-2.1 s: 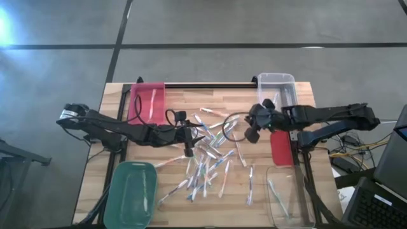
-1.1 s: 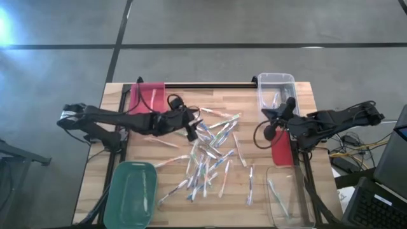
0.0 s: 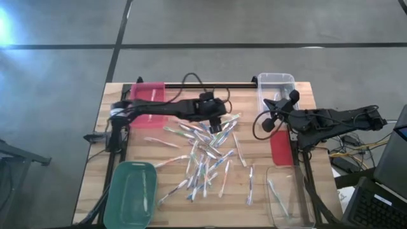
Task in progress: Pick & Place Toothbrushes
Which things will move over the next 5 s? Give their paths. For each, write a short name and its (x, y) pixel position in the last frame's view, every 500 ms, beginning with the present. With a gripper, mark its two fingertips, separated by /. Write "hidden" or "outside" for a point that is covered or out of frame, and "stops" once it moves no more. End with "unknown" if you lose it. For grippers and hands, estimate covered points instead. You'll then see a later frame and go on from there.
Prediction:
green toothbrush: (225, 122) (225, 122) (225, 122) (225, 122) (224, 122) (225, 121) (228, 111) (222, 108) (209, 108) (204, 111) (203, 113)
robot's left gripper: (218, 107)/(220, 116) (218, 114)/(221, 122) (216, 117)/(219, 125) (213, 120)/(215, 127) (216, 123)/(216, 124) (215, 122)/(215, 123) (218, 112)/(218, 113) (216, 109)/(216, 110) (206, 114)/(206, 115) (202, 118)/(202, 120) (202, 120)/(202, 121)
robot's right gripper: (264, 100)/(264, 100) (264, 101)/(264, 101) (264, 101)/(264, 101) (264, 101)/(264, 101) (264, 101)/(264, 101) (264, 101)/(264, 101) (264, 101)/(264, 101) (263, 100)/(263, 100) (243, 106)/(243, 106) (221, 121)/(221, 121) (219, 124)/(221, 119)

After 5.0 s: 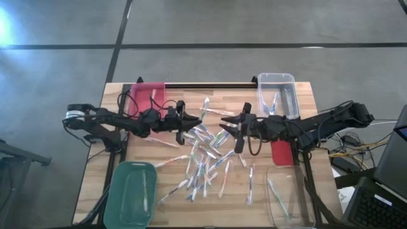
green toothbrush: (203, 113) (205, 118) (206, 122) (206, 123) (205, 124) (209, 124) (220, 118) (236, 111) (238, 110) (240, 111) (245, 120)
robot's left gripper: (202, 120)/(202, 121) (204, 126)/(204, 127) (204, 127)/(204, 129) (204, 128)/(204, 129) (204, 128)/(204, 130) (205, 128)/(205, 134) stops
robot's right gripper: (219, 124)/(221, 119) (211, 130)/(214, 121) (199, 132)/(202, 121) (196, 130)/(197, 124) (196, 127)/(197, 126) (199, 126)/(199, 125) (213, 119)/(213, 118) (229, 114)/(229, 113) (232, 113)/(232, 112) (236, 111)/(237, 110) (249, 126)/(250, 125)

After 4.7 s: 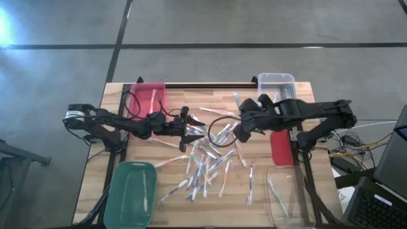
green toothbrush: (240, 111) (247, 125) (259, 142) (268, 156) (275, 169) (282, 182) (286, 191) (287, 195) stops
robot's right gripper: (241, 116)/(241, 115) (252, 134)/(253, 134) (261, 150)/(262, 150) (272, 167)/(273, 167) (285, 183)/(286, 182) (287, 201)/(288, 200) (290, 203)/(290, 202) (288, 204)/(290, 202) (291, 207)/(295, 204) (280, 175)/(284, 172) (258, 126)/(259, 125)

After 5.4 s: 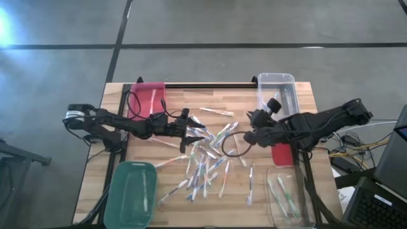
robot's left gripper: (205, 127)/(205, 138) (205, 127)/(205, 138) (205, 127)/(205, 138) (206, 123)/(207, 134) (209, 111)/(211, 122) (204, 94)/(206, 103) (210, 98)/(211, 105) (216, 104)/(216, 111) (217, 106)/(217, 113) (216, 107)/(215, 113) (213, 109)/(213, 114)
robot's right gripper: (247, 113)/(248, 112) (233, 113)/(233, 113) (236, 113)/(236, 112) (246, 111)/(246, 111) (246, 113)/(246, 113) (250, 115)/(249, 115) (258, 120)/(258, 120) stops

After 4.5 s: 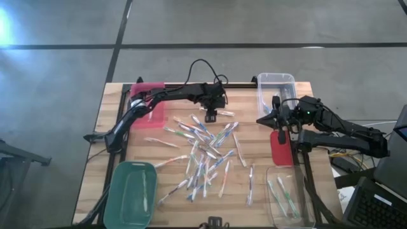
orange toothbrush: (217, 112) (217, 112) (217, 112) (217, 111) (217, 111) (217, 107) (208, 100) (183, 93) (159, 86) (150, 92) (153, 101)
robot's left gripper: (216, 107)/(215, 113) (213, 109)/(213, 114) (213, 109)/(213, 113) (213, 110)/(213, 112) (213, 111)/(213, 111) (215, 109)/(215, 109) (211, 96)/(211, 96) (185, 74)/(185, 74) (151, 76)/(151, 76) (147, 94)/(147, 94) (152, 104)/(152, 104)

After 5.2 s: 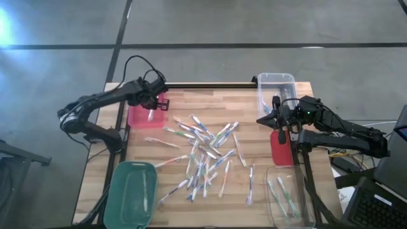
robot's left gripper: (153, 106)/(153, 106) (154, 105)/(154, 105) (152, 104)/(152, 104) (151, 104)/(151, 104) (149, 104)/(151, 105) (149, 102)/(152, 103) (156, 100)/(159, 100) (170, 102)/(173, 103) (187, 110)/(189, 112) (190, 130)/(192, 132) (194, 146)/(196, 148)

